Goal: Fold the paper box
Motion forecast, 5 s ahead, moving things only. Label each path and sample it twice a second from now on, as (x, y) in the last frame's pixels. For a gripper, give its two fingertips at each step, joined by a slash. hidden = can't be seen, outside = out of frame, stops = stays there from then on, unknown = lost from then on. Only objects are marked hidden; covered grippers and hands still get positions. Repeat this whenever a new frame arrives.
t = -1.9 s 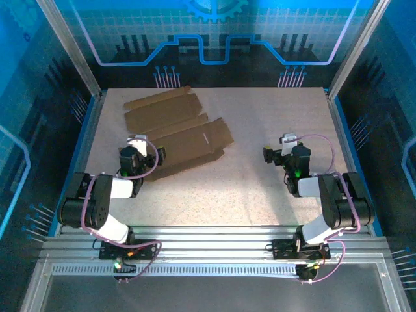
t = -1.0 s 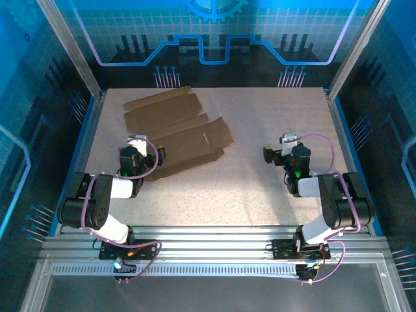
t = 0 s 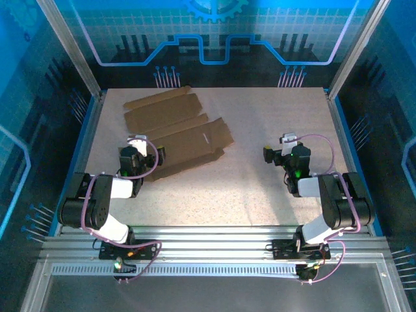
brown cardboard box blank: (172, 135) (172, 135) (172, 135) (172, 135) (172, 135) (176, 136) (201, 145) (211, 149) (216, 152) stops
robot's left gripper: (139, 146)/(160, 147) (136, 143)/(158, 144) (136, 142)/(159, 138) (146, 168)/(164, 156) (149, 176)/(166, 162) (153, 179)/(171, 165) (162, 180)/(180, 167) (167, 176)/(186, 164) (171, 168)/(190, 158) (171, 162)/(191, 151) (182, 177)/(202, 167)
robot's right gripper: (268, 146)/(290, 143) (268, 145)/(290, 142) (262, 133)/(285, 132) (225, 142)/(244, 143) (204, 131)/(223, 132) (211, 142)/(230, 143) (241, 156)/(261, 160) (248, 178)/(268, 182) (242, 193)/(263, 195) (232, 194)/(253, 193) (245, 168)/(267, 170)

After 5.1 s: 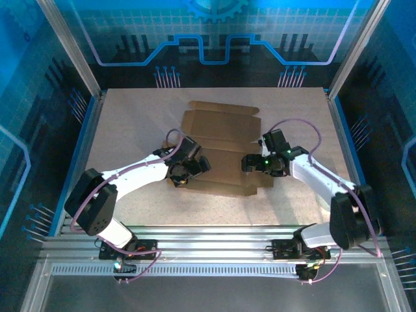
brown cardboard box blank: (218, 151) (218, 151) (221, 152) (218, 153) (218, 154) (218, 155) (219, 155) (222, 153) (224, 152) (225, 154) (222, 159)
robot's left gripper: (185, 179)/(205, 169) (192, 184)/(212, 173) (190, 182)/(208, 170) (174, 169)/(191, 156) (170, 153)/(188, 141) (179, 173)/(198, 162) (193, 186)/(212, 174) (194, 185)/(212, 172) (184, 165)/(201, 153) (186, 145)/(203, 134) (181, 146)/(199, 135)
robot's right gripper: (245, 166)/(266, 168) (244, 167)/(264, 169) (245, 175)/(265, 177) (226, 190)/(246, 190) (193, 201)/(214, 197) (222, 165)/(243, 164) (239, 140)/(258, 143) (244, 148)/(263, 152) (244, 164)/(263, 168) (220, 190)/(241, 190) (215, 181)/(236, 179)

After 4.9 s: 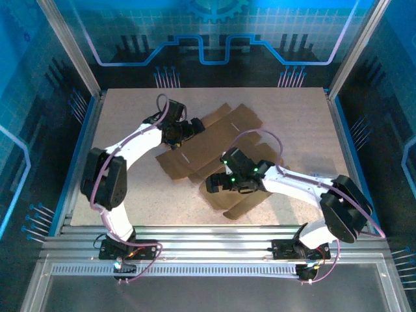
robot's left gripper: (183, 142)/(201, 131) (189, 173)/(208, 162) (199, 177)/(218, 168) (192, 173)/(212, 163) (186, 157)/(205, 147) (178, 150)/(197, 141) (171, 160)/(189, 151) (169, 162)/(187, 153) (169, 160)/(185, 153) (173, 155)/(186, 149) (176, 155)/(187, 151)
robot's right gripper: (210, 186)/(231, 183) (244, 174)/(264, 177) (249, 179)/(269, 183) (241, 185)/(261, 187) (218, 198)/(238, 197) (221, 186)/(240, 183) (231, 168)/(251, 165) (227, 176)/(247, 174) (215, 185)/(234, 182) (214, 189)/(232, 186) (212, 189)/(231, 187)

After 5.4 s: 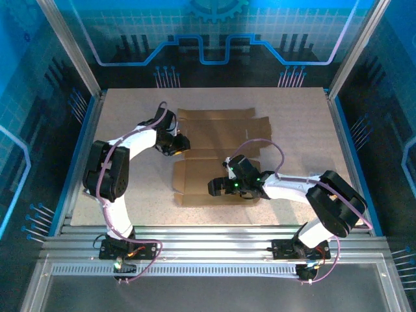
brown cardboard box blank: (217, 156) (217, 156) (218, 158) (217, 164) (217, 166) (217, 166) (218, 166) (220, 166) (218, 167) stops
robot's left gripper: (182, 151)/(188, 149) (184, 151)/(189, 151) (184, 152)/(185, 152) (180, 161)/(182, 162) (180, 165)/(185, 165) (187, 160)/(194, 160) (192, 163)/(199, 162) (194, 162)/(200, 161) (185, 158)/(193, 156) (179, 144)/(189, 141) (172, 127)/(184, 122)
robot's right gripper: (211, 188)/(229, 186) (210, 189)/(229, 186) (208, 192)/(226, 189) (208, 199)/(226, 195) (209, 186)/(228, 183) (212, 188)/(230, 185) (214, 191)/(232, 189) (214, 192)/(233, 189) (210, 176)/(229, 172) (204, 162)/(223, 159) (199, 161)/(218, 159)

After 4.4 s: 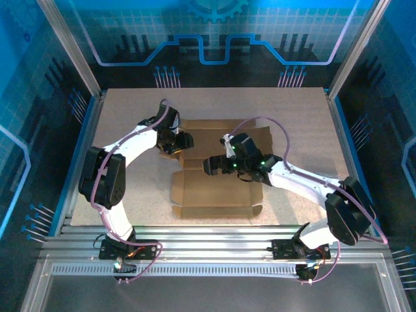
robot's left gripper: (181, 149)/(191, 146) (175, 129)/(187, 124) (173, 123)/(186, 117) (180, 121)/(192, 115) (188, 120)/(199, 114) (194, 120)/(205, 115) (197, 123)/(209, 118) (195, 123)/(207, 118) (166, 120)/(179, 115) (160, 126)/(171, 122) (162, 131)/(171, 127)
robot's right gripper: (206, 165)/(224, 161) (199, 161)/(218, 159) (199, 165)/(218, 163) (198, 166)/(217, 164) (198, 167)/(216, 165) (197, 166)/(216, 165) (197, 166)/(215, 165) (198, 167)/(216, 165) (199, 169)/(217, 166) (200, 173)/(217, 169) (201, 176)/(218, 173)

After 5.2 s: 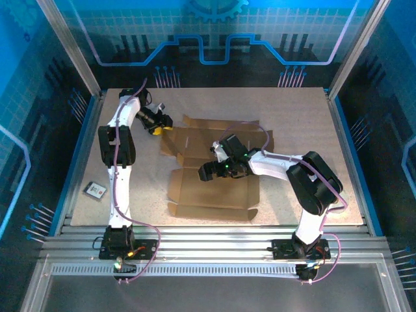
brown cardboard box blank: (216, 167) (220, 169) (224, 170) (226, 160) (228, 151) (231, 155) (231, 157) (233, 161) (235, 167) stops
robot's left gripper: (164, 133)/(172, 129) (169, 134)/(173, 131) (176, 134)/(177, 134) (179, 123)/(179, 123) (177, 122)/(178, 122) (180, 127)/(181, 127) (183, 130)/(183, 130) (184, 137)/(184, 137) (189, 153)/(190, 153) stops
robot's right gripper: (201, 176)/(218, 173) (201, 176)/(218, 173) (201, 176)/(218, 173) (202, 181)/(214, 178) (204, 190)/(207, 189) (204, 190)/(205, 190) (201, 189)/(201, 189) (199, 188)/(200, 188) (199, 184)/(199, 184) (203, 182)/(203, 182) (215, 184)/(217, 184)

